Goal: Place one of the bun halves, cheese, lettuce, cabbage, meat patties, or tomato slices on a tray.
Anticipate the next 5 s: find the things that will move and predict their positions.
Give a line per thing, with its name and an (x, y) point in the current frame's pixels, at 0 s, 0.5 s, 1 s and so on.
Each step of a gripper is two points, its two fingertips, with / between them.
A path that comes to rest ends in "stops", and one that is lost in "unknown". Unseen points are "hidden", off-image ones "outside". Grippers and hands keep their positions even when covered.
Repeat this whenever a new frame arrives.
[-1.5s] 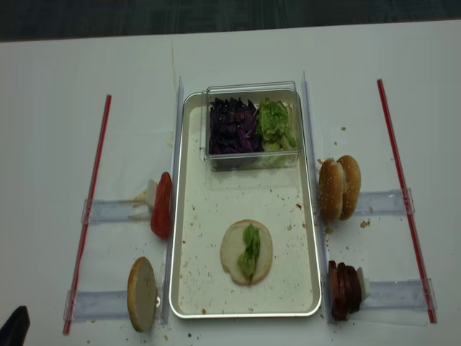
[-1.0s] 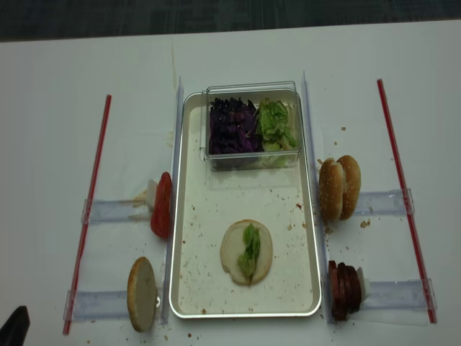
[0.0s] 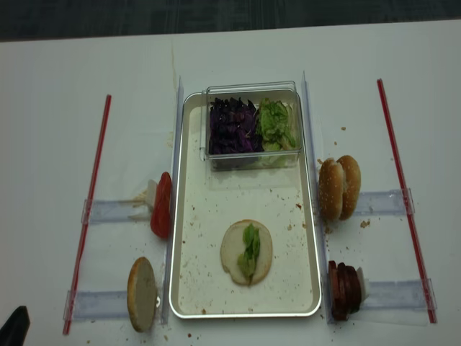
robot's left gripper: outside/(10, 295) outside/(25, 298) (4, 324)/(46, 319) (3, 315)/(45, 309) (23, 243)/(61, 239) (37, 198)/(72, 196) (71, 193)/(104, 196) (143, 185)/(175, 192) (149, 193)/(180, 199) (154, 200)/(181, 206) (156, 198)/(181, 203)

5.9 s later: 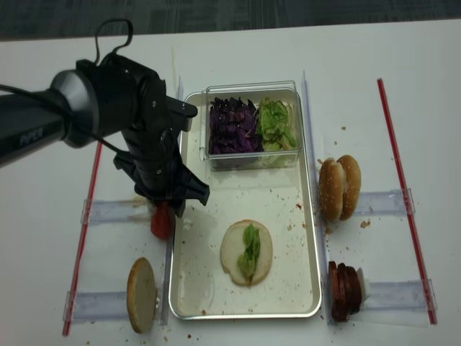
red tomato slices: (164, 200) (164, 200) (164, 200) (165, 191) (230, 226) (243, 225) (247, 229) (250, 235) (247, 241) (245, 245) (245, 248)
robot's left gripper: (161, 206)/(182, 210) (163, 206)/(170, 207) (165, 205)/(166, 205) (167, 191)/(168, 191) (246, 213)/(247, 213) (267, 215)/(268, 215) (274, 222)/(275, 222) (272, 225)/(273, 225) (270, 229)/(271, 229) (264, 233)/(266, 233) (253, 235)/(277, 231)

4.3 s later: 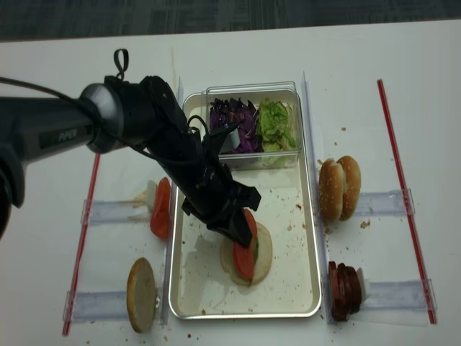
robot's left gripper: (264, 233)/(265, 233) (258, 234)/(272, 232) (247, 236)/(274, 233) (245, 233)/(272, 229) (239, 230)/(266, 226) (248, 195)/(277, 192) (251, 168)/(282, 166) (147, 179)/(180, 188) (116, 172)/(150, 176) (32, 163)/(68, 159) (18, 194)/(56, 190)

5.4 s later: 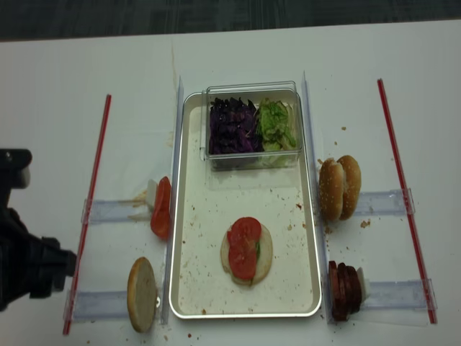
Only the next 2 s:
robot's left gripper: (4, 275)/(45, 271) outside/(41, 305) outside/(25, 292) outside/(5, 295) outside/(5, 295)

